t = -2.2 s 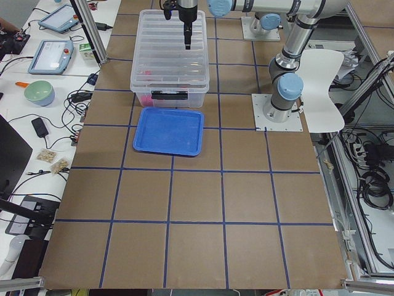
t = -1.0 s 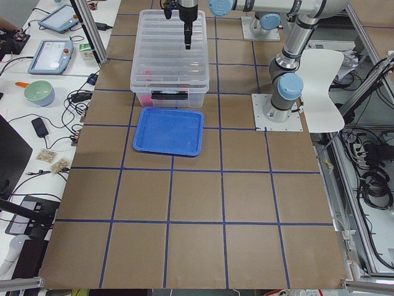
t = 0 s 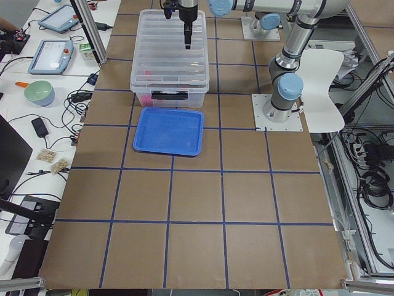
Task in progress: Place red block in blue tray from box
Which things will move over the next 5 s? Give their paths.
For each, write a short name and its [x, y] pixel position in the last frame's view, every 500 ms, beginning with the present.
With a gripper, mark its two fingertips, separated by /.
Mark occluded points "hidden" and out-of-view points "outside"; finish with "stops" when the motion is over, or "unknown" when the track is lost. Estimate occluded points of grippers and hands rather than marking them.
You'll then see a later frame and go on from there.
clear plastic box lid: [171, 47] [171, 45] [171, 43] [171, 41] [171, 35] [171, 31] [172, 29] [172, 26] stops
black robot gripper: [188, 49]/[188, 46] [188, 49]/[188, 46] [188, 49]/[188, 46] [188, 49]/[188, 46] [188, 49]/[188, 46] [187, 50]/[187, 47] [186, 52]/[186, 49] [185, 54]/[185, 51] [185, 59]/[185, 56] [185, 66]/[184, 63] [184, 76]/[184, 72]

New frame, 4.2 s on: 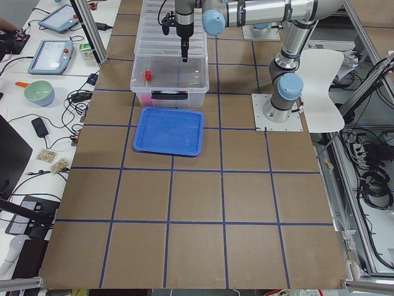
red block: hidden hidden hidden hidden hidden hidden [180, 86] [170, 82] [159, 78] [158, 95] [161, 110]
black robot gripper: [185, 62]/[185, 59] [184, 71]/[184, 68] [184, 81]/[184, 77] [184, 88]/[183, 84] [183, 91]/[183, 87] [182, 90]/[182, 86] [181, 88]/[181, 85] [171, 85]/[171, 81] [161, 82]/[161, 78] [160, 100]/[160, 95] [162, 115]/[162, 110]

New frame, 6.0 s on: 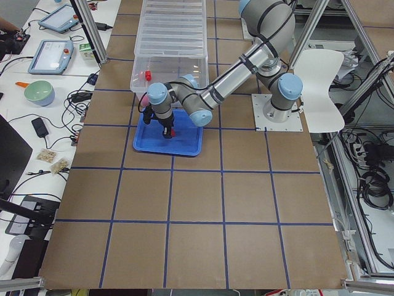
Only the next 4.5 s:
clear plastic box lid: [172, 23] [172, 29] [171, 34] [171, 39] [171, 45] [171, 47] stops
black robot gripper: [167, 138]/[168, 132] [167, 113]/[168, 108] [167, 89]/[167, 85] [167, 65]/[167, 61] [173, 55]/[173, 51] [176, 53]/[176, 50] [177, 53]/[177, 50] [179, 53]/[179, 50] [181, 54]/[181, 50] [182, 54]/[182, 50]

